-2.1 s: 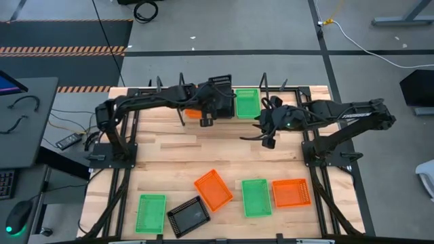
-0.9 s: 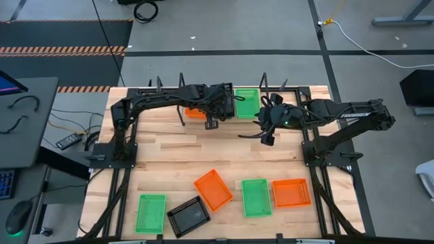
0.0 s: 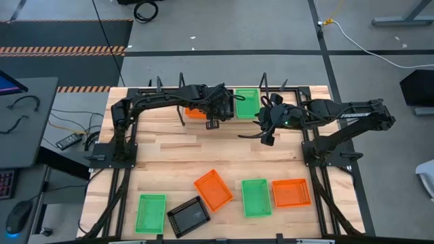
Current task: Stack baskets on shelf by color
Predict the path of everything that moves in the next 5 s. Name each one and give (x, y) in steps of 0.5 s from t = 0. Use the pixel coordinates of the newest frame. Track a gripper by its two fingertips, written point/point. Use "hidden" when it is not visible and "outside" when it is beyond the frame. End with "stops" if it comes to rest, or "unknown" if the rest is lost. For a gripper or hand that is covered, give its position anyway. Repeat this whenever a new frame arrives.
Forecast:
robot's left gripper: (217, 109)/(218, 114) (220, 114)/(220, 117) (219, 110)/(220, 113) (217, 121)/(217, 124) (213, 117)/(213, 118) (200, 132)/(201, 136) (198, 141)/(198, 145) (192, 147)/(193, 151) (188, 152)/(189, 156) (189, 159)/(190, 163) (189, 158)/(190, 162)
robot's right gripper: (253, 122)/(254, 116) (253, 122)/(254, 116) (253, 122)/(254, 116) (254, 127)/(255, 122) (255, 138)/(256, 133) (253, 158)/(253, 153) (246, 171)/(246, 165) (229, 190)/(226, 181) (227, 208)/(223, 198) stops

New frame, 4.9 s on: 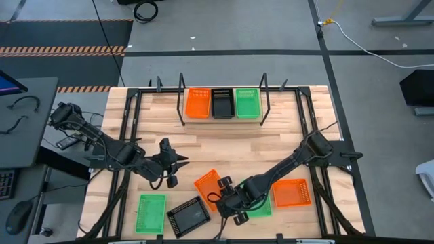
orange plastic basket: (213, 190) (211, 188) (209, 178) (205, 162) (197, 133) (197, 115) (197, 97) (197, 96) (198, 98) stops
robot's left gripper: (189, 158)/(190, 162) (188, 160)/(189, 164) (187, 162)/(188, 165) (186, 163)/(187, 166) (184, 164)/(185, 166) (182, 165)/(183, 168) (182, 166)/(182, 168) stops
robot's right gripper: (226, 208)/(222, 199) (226, 204)/(223, 198) (222, 194)/(221, 194) (214, 177)/(214, 177) (200, 141)/(200, 141) (198, 111)/(198, 110) (199, 107)/(199, 107) (199, 108)/(200, 108) (200, 110)/(200, 107) (198, 114)/(199, 110) (213, 152)/(213, 148)

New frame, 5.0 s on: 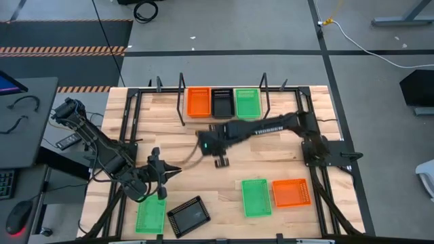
green plastic basket: (256, 197) (256, 197) (256, 197) (256, 197) (256, 197) (252, 189) (249, 180) (246, 160) (244, 121) (244, 98) (246, 99)
robot's left gripper: (182, 169)/(182, 171) (181, 173)/(181, 175) (181, 175)/(181, 177) (181, 175)/(181, 177) (181, 176)/(181, 179) (182, 175)/(182, 177) (181, 174)/(182, 176) (179, 177)/(180, 179) (180, 175)/(180, 177) (183, 165)/(184, 166) (191, 149)/(191, 150)
robot's right gripper: (213, 152)/(213, 148) (236, 179)/(235, 175) (245, 198)/(245, 191) (255, 222)/(256, 208) (260, 223)/(260, 211) (262, 219)/(263, 208) (256, 207)/(256, 206) (246, 176)/(246, 176) (245, 127)/(245, 127) (251, 108)/(251, 108) (253, 106)/(253, 106)

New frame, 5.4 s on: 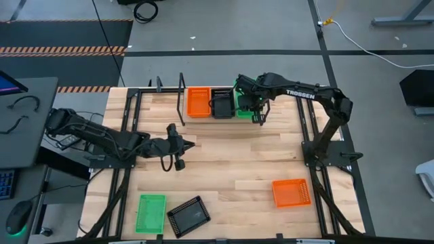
robot's left gripper: (195, 143)/(195, 145) (195, 144)/(195, 145) (195, 144)/(195, 145) (195, 144)/(195, 145) (195, 145)/(195, 146) (195, 145)/(195, 146) (197, 144)/(198, 145) (199, 151)/(199, 153) stops
robot's right gripper: (252, 109)/(252, 109) (251, 110)/(251, 109) (250, 111)/(250, 110) (250, 113)/(250, 108) (249, 118)/(248, 113) (260, 138)/(262, 134) (255, 158)/(257, 154) (261, 178)/(265, 174) (269, 196)/(274, 193) (272, 199)/(280, 195) (274, 197)/(282, 193)

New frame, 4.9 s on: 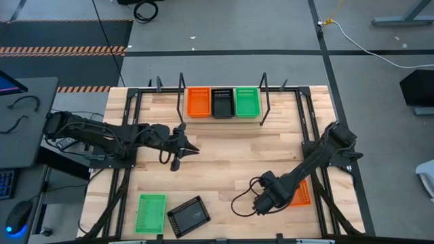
orange plastic basket: (291, 192) (276, 178) (249, 158) (227, 126) (219, 111) (222, 119) (222, 131) (222, 138) (221, 145) (220, 150) (220, 149)
robot's left gripper: (200, 150)/(199, 153) (198, 156)/(198, 158) (197, 158)/(197, 160) (197, 156)/(197, 157) (194, 149)/(194, 150) (191, 123)/(194, 127) (198, 120)/(201, 132) (199, 123)/(202, 134) (200, 130)/(204, 140) (215, 155)/(218, 165) (222, 158)/(227, 167)
robot's right gripper: (273, 198)/(280, 193) (271, 197)/(271, 196) (246, 181)/(246, 181) (228, 141)/(228, 141) (210, 122)/(210, 122) (224, 135)/(224, 135) (228, 150)/(228, 150) (223, 166)/(223, 166) (224, 168)/(223, 159) (259, 164)/(260, 152) (268, 161)/(272, 150)

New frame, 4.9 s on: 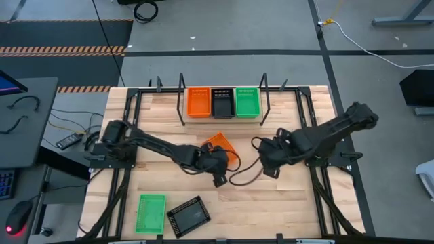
orange plastic basket: (220, 149) (220, 148) (218, 148) (220, 148) (213, 119) (206, 108) (200, 98) (200, 99) stops
robot's left gripper: (222, 159)/(226, 169) (222, 157)/(227, 166) (221, 161)/(222, 166) (222, 165)/(222, 165) (212, 138)/(212, 138) (200, 119)/(200, 119) (200, 112)/(200, 112) (200, 111)/(200, 111) (198, 109)/(198, 109) (199, 112)/(199, 112) (200, 110)/(200, 115)
robot's right gripper: (266, 160)/(270, 148) (271, 165)/(275, 154) (266, 160)/(271, 149) (263, 154)/(268, 143) (264, 158)/(269, 147) (258, 141)/(265, 131) (256, 121)/(264, 112) (254, 107)/(262, 99) (253, 108)/(262, 100) stops

